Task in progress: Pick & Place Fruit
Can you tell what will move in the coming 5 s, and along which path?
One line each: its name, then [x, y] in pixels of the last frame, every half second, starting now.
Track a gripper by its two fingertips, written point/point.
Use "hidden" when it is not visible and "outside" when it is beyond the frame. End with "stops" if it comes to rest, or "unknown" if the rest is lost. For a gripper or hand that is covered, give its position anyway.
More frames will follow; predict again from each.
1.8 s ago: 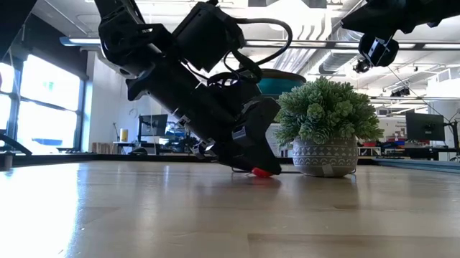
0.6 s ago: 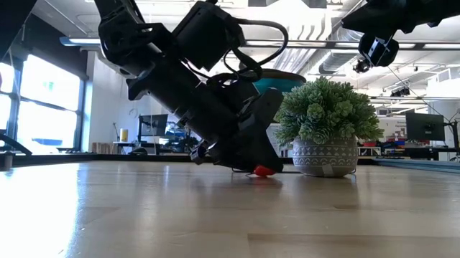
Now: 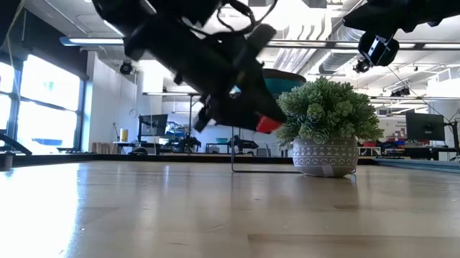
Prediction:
red toy fruit: [268, 123] [262, 64] [260, 24] [260, 22] [260, 32] [266, 37] [261, 43] [260, 52] [263, 60] hidden hidden
robot's left gripper: [271, 132]/[282, 124] [261, 73]/[271, 58] [271, 27]/[279, 13] [260, 28]/[267, 20] [259, 39]/[266, 32] [270, 40]/[277, 33] [260, 54]/[268, 49] [259, 54]/[267, 49] [262, 66]/[273, 60] [267, 59]/[276, 53] [282, 38]/[282, 37]

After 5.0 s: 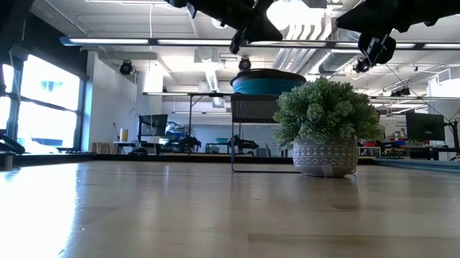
robot's left gripper: [282, 38]/[282, 37] [291, 28]/[291, 28] [297, 16]/[297, 16] outside outside outside outside outside outside [110, 6]/[110, 6] [109, 19]/[109, 19]
robot's right gripper: [337, 21]/[337, 21] [339, 18]/[339, 18] [337, 12]/[337, 12] [339, 7]/[339, 7] [343, 0]/[343, 0] outside outside outside outside [342, 3]/[342, 3] [342, 3]/[342, 3]

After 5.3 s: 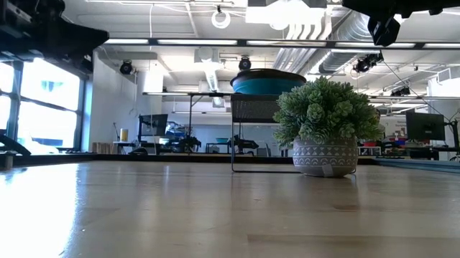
robot's left gripper: [109, 35]/[109, 35] [99, 56]/[99, 56] stops
robot's right gripper: outside outside outside outside outside [383, 32]/[383, 32] [381, 63]/[381, 63] stops

